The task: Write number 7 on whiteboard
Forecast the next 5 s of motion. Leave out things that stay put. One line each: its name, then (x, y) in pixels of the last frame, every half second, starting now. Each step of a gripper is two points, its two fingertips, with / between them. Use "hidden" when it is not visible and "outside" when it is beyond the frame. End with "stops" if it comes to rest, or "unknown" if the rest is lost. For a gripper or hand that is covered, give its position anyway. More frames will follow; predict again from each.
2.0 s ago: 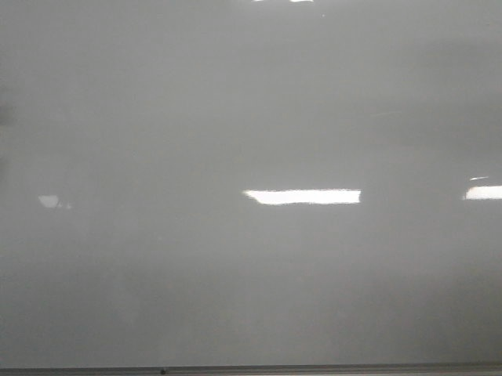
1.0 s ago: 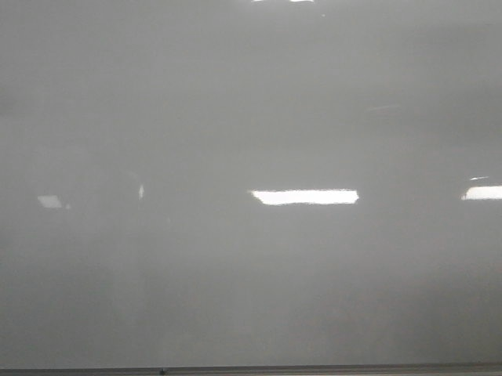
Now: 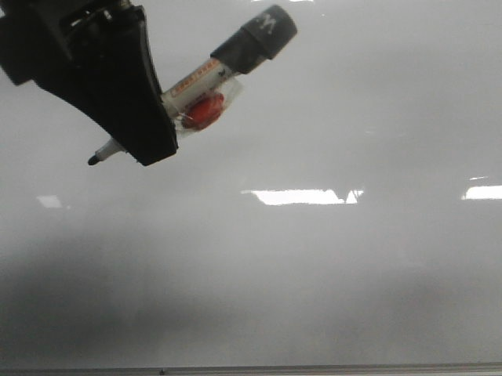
white marker with black cap and taped red piece: (192, 88) (205, 98) (209, 103) (227, 97) (336, 49) (377, 16) (349, 23) (354, 54) (372, 120) (377, 135) (361, 110)
left gripper: (160, 157)/(161, 138) (172, 166)/(175, 147) (176, 170)/(180, 151) (144, 146)/(147, 114) outside outside outside outside outside outside (101, 77)/(105, 57)
right gripper: outside (271, 127)/(271, 78) (267, 113)/(263, 75) (283, 94)/(275, 66) (394, 51)/(389, 28) (425, 24)/(421, 5) (378, 32)/(374, 16) (376, 63)/(374, 47) (398, 133)/(397, 115) (424, 153)/(420, 127) (441, 130)/(430, 93)

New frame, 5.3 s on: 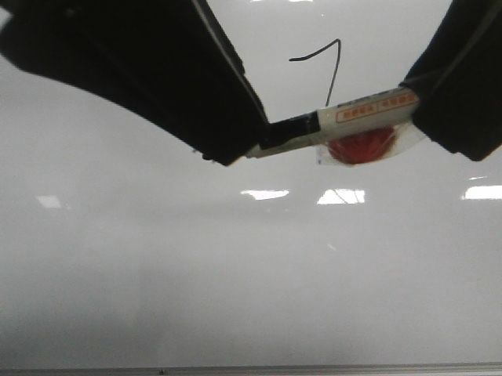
white marker with black cap and taped red piece: (351, 119) (337, 103) (337, 104) (243, 65) (108, 8) hidden hidden hidden hidden hidden hidden
left gripper: (242, 153)/(253, 125) (272, 180)/(271, 157) (278, 172)/(276, 150) (188, 123)/(183, 106) (61, 55)/(49, 45) outside outside outside outside outside outside
right gripper: (441, 141)/(425, 98) (425, 127)/(412, 82) (426, 128)/(412, 82) outside outside outside outside outside outside outside outside

